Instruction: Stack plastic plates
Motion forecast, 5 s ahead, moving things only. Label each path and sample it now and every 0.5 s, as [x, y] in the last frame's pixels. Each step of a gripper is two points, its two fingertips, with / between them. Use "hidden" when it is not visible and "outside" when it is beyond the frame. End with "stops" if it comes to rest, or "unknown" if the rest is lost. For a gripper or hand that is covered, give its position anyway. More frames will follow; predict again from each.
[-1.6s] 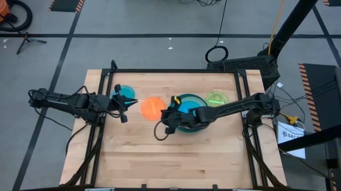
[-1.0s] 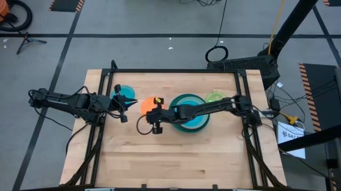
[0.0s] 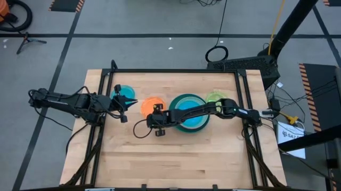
orange translucent plastic plate: [153, 108] [154, 108] [154, 108] [154, 107] [152, 106] [152, 102] [169, 99] [186, 107] [190, 111] stops
robot's right gripper: [153, 120]/[153, 116] [154, 120]/[154, 115] [154, 120]/[154, 117] [154, 119]/[154, 118] [153, 117]/[153, 117] [151, 113]/[151, 113] [165, 110]/[165, 110] [184, 115]/[184, 115] [185, 121]/[185, 120] [184, 121]/[185, 118] [188, 114]/[189, 111]

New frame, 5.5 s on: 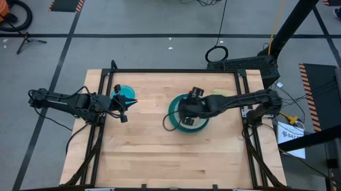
robot's right gripper: [185, 103]/[186, 101] [209, 96]/[210, 95] [219, 101]/[222, 100] [221, 101]/[226, 100] [223, 98]/[227, 97] [222, 96]/[226, 95] [225, 97]/[229, 96] [223, 96]/[227, 95] stops

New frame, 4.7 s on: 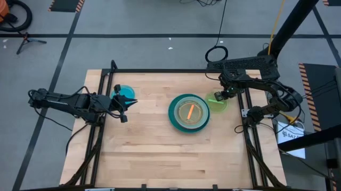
lime green translucent plastic plate: [217, 101] [215, 98] [212, 91] [206, 82] [195, 90] [190, 102] [190, 109] stops
robot's left gripper: [138, 100]/[138, 101] [138, 100]/[138, 101] [138, 100]/[138, 101] [138, 100]/[138, 101] [138, 100]/[138, 101] [138, 100]/[138, 101] [138, 100]/[138, 101] [138, 100]/[138, 101] [142, 104]/[142, 105] [136, 102]/[137, 102] [130, 100]/[131, 101]
robot's right gripper: [224, 97]/[225, 97] [224, 95]/[224, 95] [220, 86]/[220, 86] [217, 75]/[217, 75] [205, 83]/[205, 83] [200, 94]/[200, 94] [198, 102]/[198, 101] [196, 104]/[199, 100] [190, 110]/[192, 105] [190, 111]/[191, 105] [197, 111]/[199, 105]

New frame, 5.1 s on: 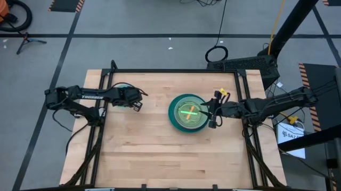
turquoise translucent plastic plate: [123, 96] [123, 96] [123, 96] [123, 96] [123, 96] [123, 96] [123, 96] [122, 96] [133, 95] [151, 96] [176, 108]
robot's left gripper: [131, 100]/[131, 101] [130, 98]/[133, 100] [129, 97]/[133, 100] [130, 96]/[135, 99] [131, 97]/[135, 100] [130, 98]/[135, 101] [129, 98]/[133, 101] [130, 99]/[131, 100] [134, 102]/[134, 102] [155, 107]/[155, 107] [174, 122]/[174, 122]

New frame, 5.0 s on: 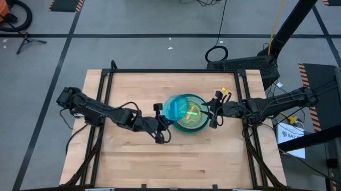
turquoise translucent plastic plate: [176, 108] [184, 110] [187, 111] [188, 112] stops
robot's left gripper: [174, 121]/[174, 121] [182, 124]/[182, 124] [189, 121]/[189, 121] [189, 119]/[189, 120] [189, 118]/[189, 120] [178, 123]/[179, 126] [157, 116]/[157, 116] [140, 107]/[140, 108] [132, 104]/[132, 105] [133, 108]/[133, 108] [133, 108]/[133, 108]
robot's right gripper: [200, 110]/[201, 104] [204, 116]/[204, 110] [207, 122]/[207, 115] [207, 122]/[207, 115] [207, 122]/[207, 115] [208, 122]/[207, 115] [218, 116]/[217, 109] [223, 112]/[223, 105] [222, 109]/[223, 102] [216, 113]/[217, 107] [214, 116]/[215, 110]

